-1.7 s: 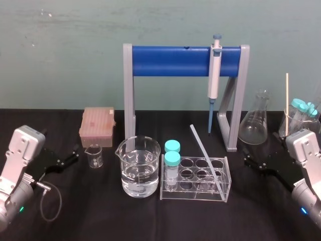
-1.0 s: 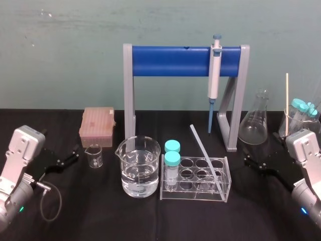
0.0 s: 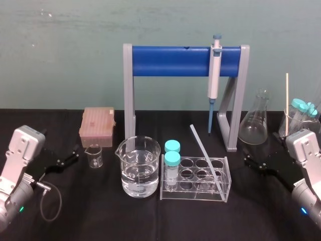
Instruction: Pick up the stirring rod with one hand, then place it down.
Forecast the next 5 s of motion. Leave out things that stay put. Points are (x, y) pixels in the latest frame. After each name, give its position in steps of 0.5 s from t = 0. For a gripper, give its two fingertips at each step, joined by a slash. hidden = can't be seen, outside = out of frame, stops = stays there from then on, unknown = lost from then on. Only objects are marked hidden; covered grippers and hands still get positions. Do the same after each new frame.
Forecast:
white plastic stirring rod: (208, 162) (208, 162) (208, 162) (208, 162) (208, 162) (208, 162) (208, 162) (209, 162) (210, 158) (212, 125) (221, 107)
robot's right gripper: (244, 150)/(271, 136) (246, 145)/(274, 131) (221, 129)/(248, 110) (191, 139)/(213, 120) (185, 147)/(204, 132) (185, 146)/(205, 131) (188, 143)/(202, 133) (194, 140)/(198, 137) (196, 140)/(198, 138) (200, 102)/(202, 100) (219, 78)/(222, 76)

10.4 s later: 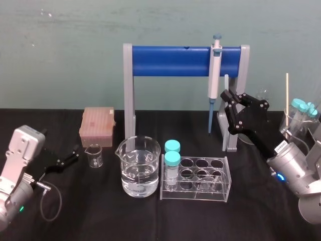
white plastic stirring rod: (226, 113) (221, 126) (216, 138) (212, 146) (209, 154) (209, 159) (208, 163) stops
robot's right gripper: (223, 92)/(225, 91) (216, 106)/(217, 104) (212, 116)/(214, 114) (205, 124)/(207, 122) (199, 135)/(201, 134) (199, 137)/(200, 136) (195, 138)/(201, 133) (190, 142)/(205, 128) (202, 124)/(224, 108) (241, 145)/(267, 140) (242, 151)/(268, 147)

